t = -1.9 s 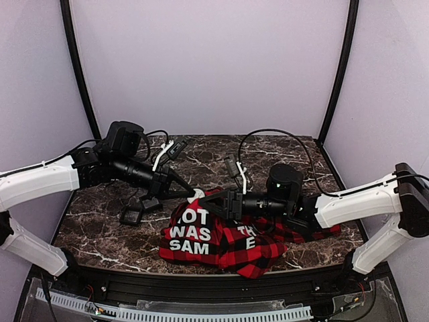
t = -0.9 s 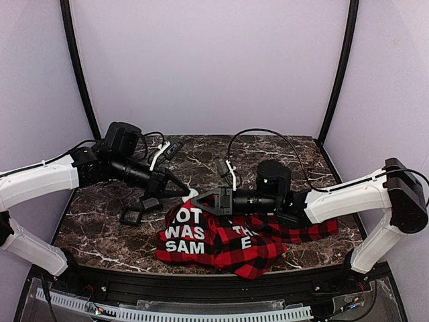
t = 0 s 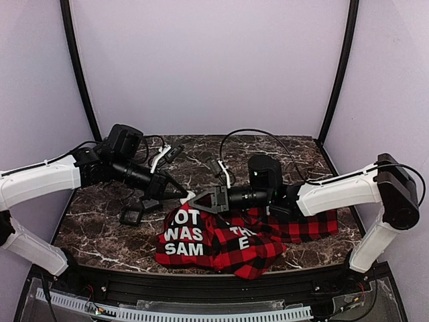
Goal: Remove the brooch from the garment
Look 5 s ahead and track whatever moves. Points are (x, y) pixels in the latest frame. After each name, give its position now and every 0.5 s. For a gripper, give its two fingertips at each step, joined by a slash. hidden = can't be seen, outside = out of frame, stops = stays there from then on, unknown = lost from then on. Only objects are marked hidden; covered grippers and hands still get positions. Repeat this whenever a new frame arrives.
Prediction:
round white-backed brooch: (188, 197) (189, 198) (190, 194) (188, 191) (187, 189) (185, 188) (176, 187) (165, 170) (181, 178) (189, 185) (190, 188)
left gripper: (187, 194)/(186, 197) (190, 195)/(189, 198) (191, 190)/(191, 193) (189, 187)/(188, 189) (187, 185)/(186, 188) (186, 184)/(185, 187) (178, 184)/(177, 187) (167, 167)/(166, 169) (180, 174)/(179, 177) (187, 181)/(187, 184) (188, 183)/(188, 186)
right gripper: (188, 201)/(188, 204) (188, 202)/(188, 204) (191, 194)/(191, 197) (193, 205)/(194, 209) (196, 207)/(197, 211) (198, 204)/(199, 209) (200, 192)/(200, 196) (200, 201)/(201, 206) (197, 197)/(197, 202) (193, 195)/(193, 199) (190, 194)/(190, 197)

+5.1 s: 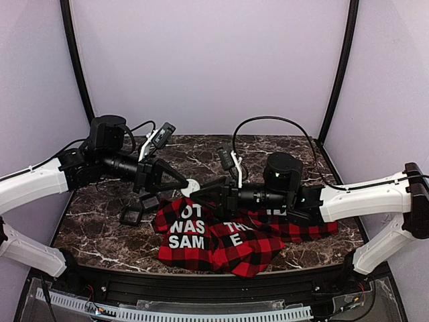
round white-backed brooch: (190, 188) (190, 188) (190, 187) (190, 187) (190, 186) (189, 184) (189, 184) (190, 184) (192, 184) (191, 187) (186, 179)
right gripper: (190, 194)/(190, 197) (190, 193)/(190, 197) (190, 192)/(190, 195) (189, 191)/(189, 195) (188, 190)/(188, 194) (187, 188)/(187, 192) (188, 188)/(188, 191) (190, 187)/(190, 191) (193, 185)/(193, 189) (199, 181)/(199, 185) (214, 166)/(214, 170)

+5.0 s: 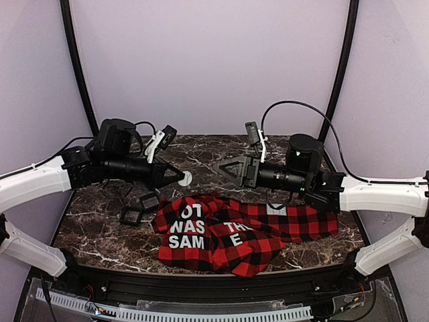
round white-backed brooch: (185, 178) (147, 186) hidden hidden hidden hidden hidden hidden (131, 215) stops
left gripper: (184, 175)/(184, 178) (148, 183)/(147, 186) (130, 210)/(127, 211) (131, 213)/(127, 215) (131, 213)/(128, 215) (132, 214)/(129, 215) (133, 214)/(129, 215) (135, 214)/(127, 215) (140, 193)/(136, 203) (184, 186)/(181, 190) (200, 203)/(195, 207)
right gripper: (215, 165)/(215, 168) (235, 166)/(235, 170) (239, 171)/(239, 174) (239, 171)/(239, 174) (240, 170)/(241, 173) (241, 170)/(241, 174) (241, 171)/(242, 174) (242, 172)/(243, 175) (243, 175)/(243, 178) (230, 202)/(231, 206) (223, 236)/(225, 241)

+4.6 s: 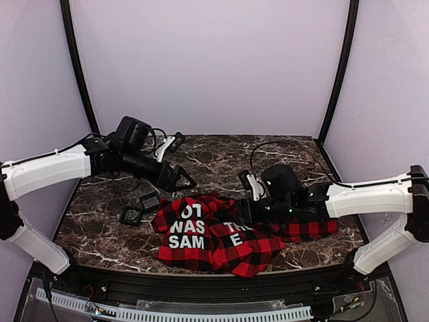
red and black plaid shirt: (235, 233) (233, 235) (232, 237) (232, 237) (232, 237) (228, 235) stops
round pinkish brooch with white back: hidden (216, 229) (214, 233) (214, 233) (214, 232) (217, 218) (217, 210) (217, 212) (219, 213) (214, 205) (209, 203)
left gripper: (196, 184)/(193, 187) (201, 210)/(196, 214) (184, 225)/(180, 230) (199, 199)/(196, 204) (200, 190)/(198, 193) (206, 200)/(203, 203) (211, 208)/(208, 212) (211, 208)/(208, 212) (209, 206)/(207, 209) (208, 198)/(206, 201) (204, 196)/(202, 199)
right gripper: (227, 210)/(228, 214) (222, 246)/(224, 251) (223, 239)/(225, 244) (221, 219)/(222, 224) (222, 220)/(225, 224) (223, 202)/(224, 205) (221, 190)/(221, 193) (224, 187)/(224, 190) (229, 182)/(230, 185) (226, 187)/(227, 191) (205, 197)/(207, 204)

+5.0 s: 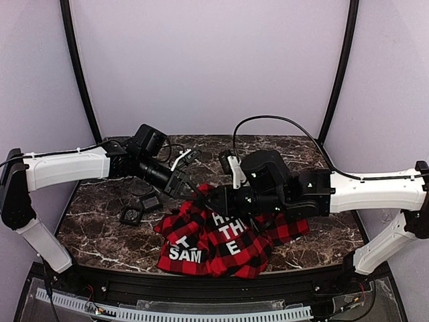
red and black plaid shirt: (226, 233) (226, 233) (226, 233) (225, 233) (226, 232) (226, 232) (227, 231) (225, 229) (223, 227) (222, 224) (214, 220)
round pinkish brooch with white back: (209, 203) (208, 202) (208, 201) (209, 199) (211, 195) (213, 189) (216, 184) (215, 179) (214, 172) (213, 166) (206, 163)
left gripper: (204, 196)/(202, 199) (203, 195)/(201, 197) (203, 194)/(201, 197) (202, 194)/(200, 197) (203, 195)/(201, 199) (204, 197)/(202, 201) (206, 199)/(203, 203) (205, 193)/(202, 196) (202, 182)/(200, 185) (198, 172)/(196, 175) (197, 172)/(196, 175)
right gripper: (205, 197)/(206, 204) (204, 198)/(206, 205) (203, 197)/(204, 203) (205, 196)/(206, 200) (209, 192)/(210, 196) (212, 187)/(213, 191) (215, 183)/(216, 186) (215, 178)/(216, 181) (216, 172)/(215, 175) (215, 166)/(214, 169) (210, 164)/(209, 167)

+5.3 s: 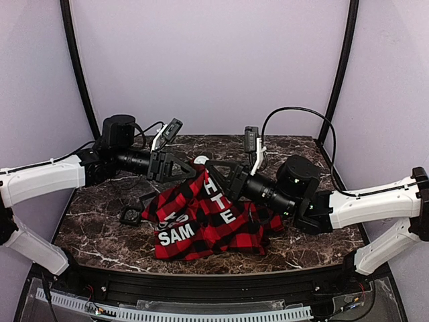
red and black plaid shirt: (208, 217) (208, 218) (208, 220) (210, 223) (212, 227) (212, 228) (212, 229) (213, 228) (213, 229) (214, 228) (217, 228)
round pinkish brooch with white back: (202, 161) (200, 162) (201, 165) (202, 170) (202, 176) (200, 177) (199, 178) (204, 181) (205, 180) (209, 180) (225, 181)
left gripper: (196, 172)/(195, 175) (196, 171)/(195, 175) (196, 174)/(195, 177) (197, 178)/(195, 181) (197, 183)/(196, 186) (196, 184)/(195, 187) (194, 184)/(193, 187) (200, 185)/(199, 188) (201, 186)/(200, 188) (200, 184)/(198, 188) (199, 183)/(198, 186)
right gripper: (206, 162)/(205, 165) (205, 163)/(204, 166) (205, 166)/(204, 169) (204, 172)/(204, 175) (203, 178)/(203, 181) (202, 179)/(201, 182) (199, 178)/(198, 181) (216, 173)/(216, 176) (209, 180)/(209, 183) (213, 179)/(213, 183) (227, 180)/(227, 183)

